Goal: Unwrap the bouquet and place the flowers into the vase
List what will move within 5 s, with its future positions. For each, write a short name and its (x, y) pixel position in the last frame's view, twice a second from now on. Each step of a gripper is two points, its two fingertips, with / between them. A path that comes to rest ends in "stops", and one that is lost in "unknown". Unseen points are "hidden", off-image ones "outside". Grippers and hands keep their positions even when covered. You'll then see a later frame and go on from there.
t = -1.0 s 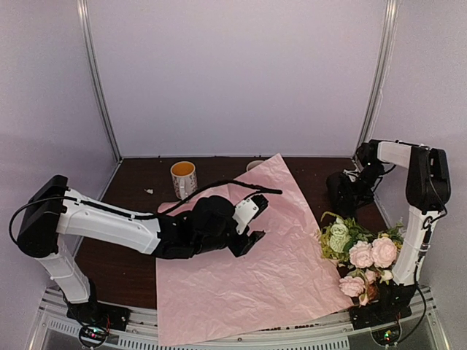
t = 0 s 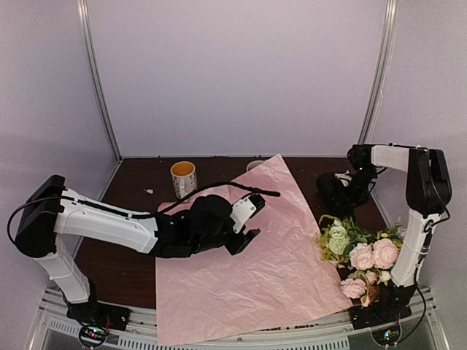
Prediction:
black vase: (335, 195) (332, 198) (333, 200) (336, 197) (339, 192) (350, 192) (360, 194) stops
flower bouquet: (363, 254) (371, 252) (385, 242) (400, 217) (408, 175) (400, 149) (385, 136) (387, 138) stops
robot's left gripper: (246, 217)/(258, 231) (246, 216)/(257, 230) (245, 216)/(257, 230) (238, 221)/(249, 235) (226, 220)/(238, 234) (219, 221)/(232, 235) (217, 220)/(230, 234) (220, 219)/(232, 233) (221, 220)/(234, 234) stops
robot's right gripper: (332, 213)/(350, 209) (336, 217)/(349, 203) (346, 215)/(350, 193) (347, 206)/(343, 182) (356, 193)/(345, 172) (367, 180)/(349, 165) (373, 181)/(356, 170) (375, 183)/(359, 171) (379, 185)/(361, 171) (377, 184)/(359, 170) (366, 181)/(347, 165)

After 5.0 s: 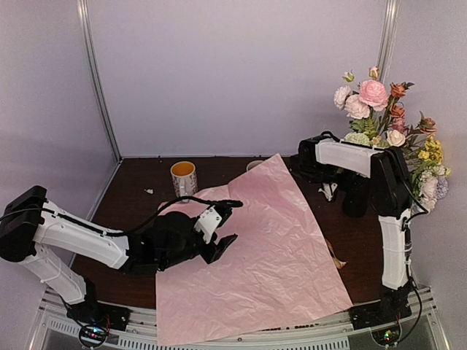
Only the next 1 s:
robot's left gripper: (223, 222)/(236, 236) (228, 217)/(241, 231) (230, 200)/(244, 214)
robot's right gripper: (365, 181)/(346, 165) (329, 190)/(311, 164) (352, 177)/(355, 142)

